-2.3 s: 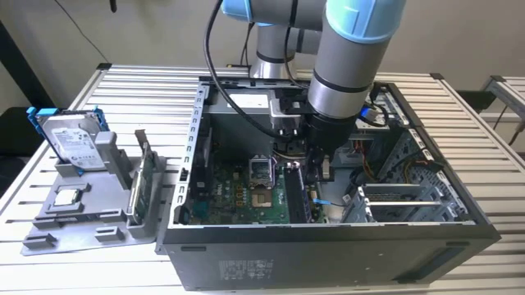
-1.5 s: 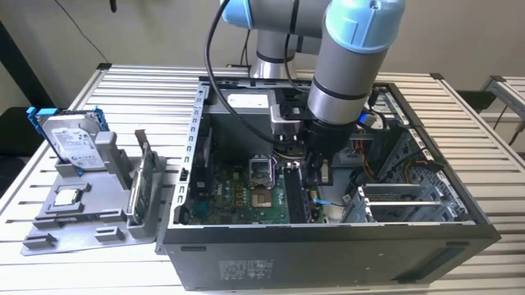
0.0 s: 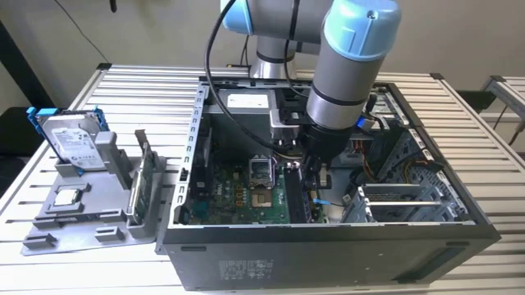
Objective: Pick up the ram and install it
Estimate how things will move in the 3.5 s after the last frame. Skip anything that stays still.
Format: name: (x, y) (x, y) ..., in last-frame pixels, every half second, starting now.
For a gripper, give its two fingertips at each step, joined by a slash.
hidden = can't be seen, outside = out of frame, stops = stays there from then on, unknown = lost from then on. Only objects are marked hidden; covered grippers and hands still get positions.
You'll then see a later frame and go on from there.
gripper: (307, 187)/(307, 187) (306, 188)/(306, 188) (306, 189)/(306, 189) (307, 187)/(307, 187) (308, 183)/(308, 183) (309, 180)/(309, 180) (310, 175)/(310, 175) (311, 172)/(311, 173)

